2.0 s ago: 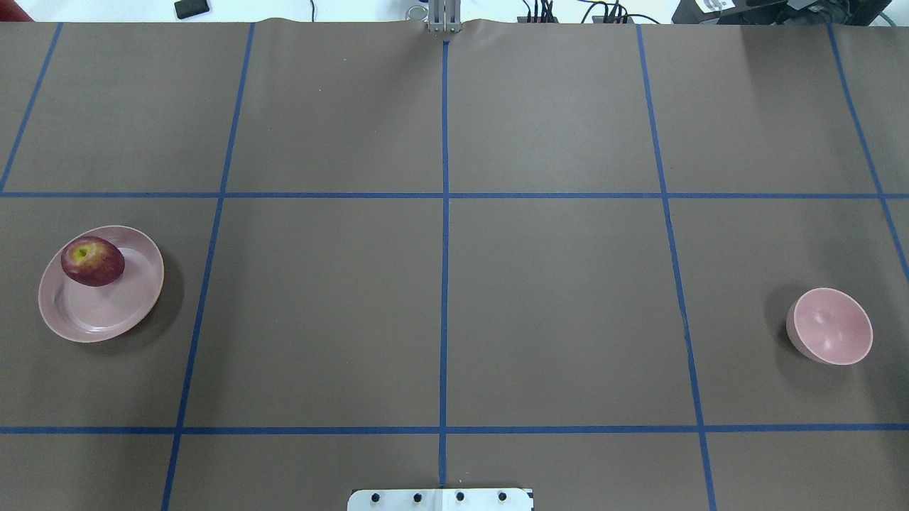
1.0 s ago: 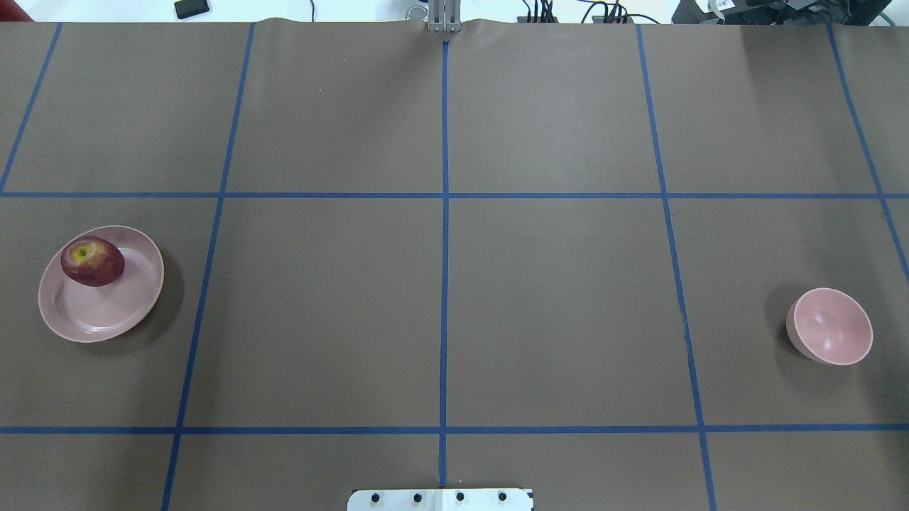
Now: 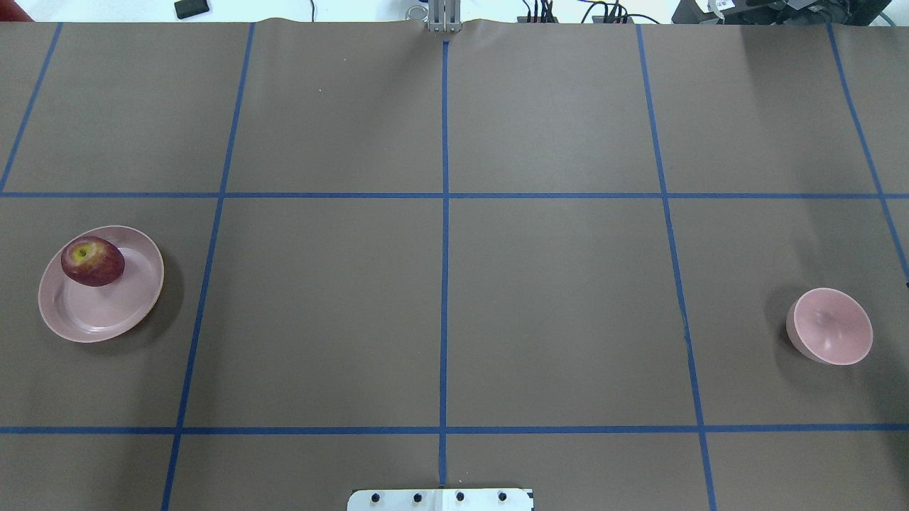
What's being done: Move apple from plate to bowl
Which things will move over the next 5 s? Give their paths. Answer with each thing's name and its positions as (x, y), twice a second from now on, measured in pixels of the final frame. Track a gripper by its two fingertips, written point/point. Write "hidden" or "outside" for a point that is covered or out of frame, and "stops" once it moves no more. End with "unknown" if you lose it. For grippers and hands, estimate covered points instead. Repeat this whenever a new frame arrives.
small pink bowl: (829, 326) (829, 326) (829, 326) (829, 326) (829, 326) (829, 326) (828, 322) (816, 297) (758, 239) (589, 195) (471, 192)
robot's left gripper: outside outside outside outside outside outside outside outside outside outside outside/(42, 224)
robot's right gripper: outside (880, 318)/outside (860, 325)/(899, 310) (844, 326)/(883, 311) (832, 320)/(869, 305) (832, 319)/(865, 305) (841, 313)/(851, 308) (850, 299)/(851, 298) (781, 236)/(783, 236) (602, 202)/(604, 202) (487, 208)/(489, 209)

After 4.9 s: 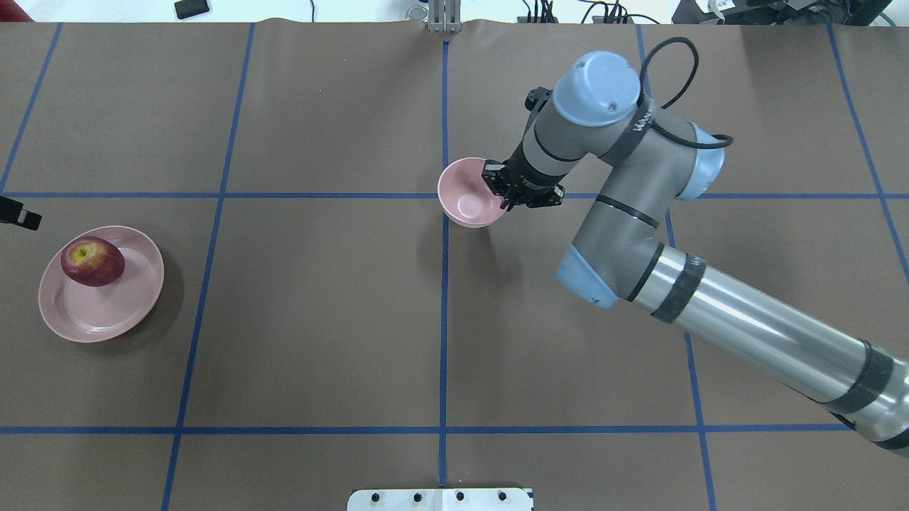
small pink bowl: (473, 192) (463, 195) (454, 198) (444, 201) stops
red apple: (92, 261) (92, 261) (92, 261) (92, 261) (92, 261) (92, 261) (100, 260) (125, 254) (202, 223) (314, 199) (439, 182)
robot's left gripper: outside/(35, 222) (3, 227)/(55, 230) (18, 238)/(70, 243) (37, 257)/(88, 264) (47, 255)/(97, 262) (56, 255)/(106, 263) (72, 259)/(121, 266) (105, 253)/(145, 260) (170, 217)/(210, 220) (310, 199)/(355, 195) (419, 184)/(464, 176)
robot's right gripper: (503, 206)/(505, 207) (472, 209)/(474, 210) (475, 210)/(477, 211) (473, 209)/(477, 211) (456, 202)/(492, 215) (453, 199)/(501, 217) (458, 200)/(506, 218) (552, 187)/(602, 204) (719, 206)/(769, 211) (840, 229)/(890, 225) (863, 237)/outside

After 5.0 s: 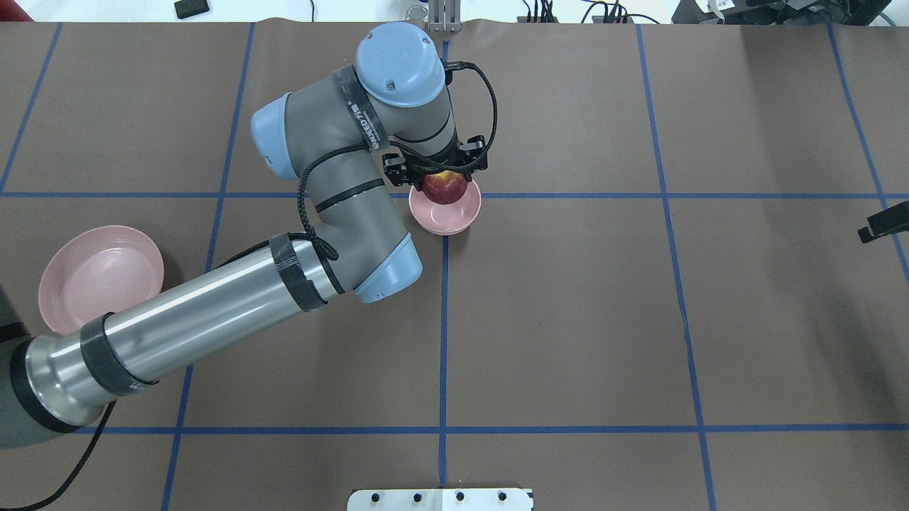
red apple: (445, 182) (448, 192) (450, 201) (447, 203) stops
robot's left gripper: (420, 184)/(464, 176) (425, 194)/(467, 187) (424, 201)/(470, 194) (378, 213)/(430, 207) (198, 235)/(251, 244) outside/(45, 223) outside outside outside outside outside
robot's right gripper: (863, 237)/outside (864, 238)/outside (865, 239)/outside (865, 238)/outside (889, 216)/outside outside outside outside outside outside outside

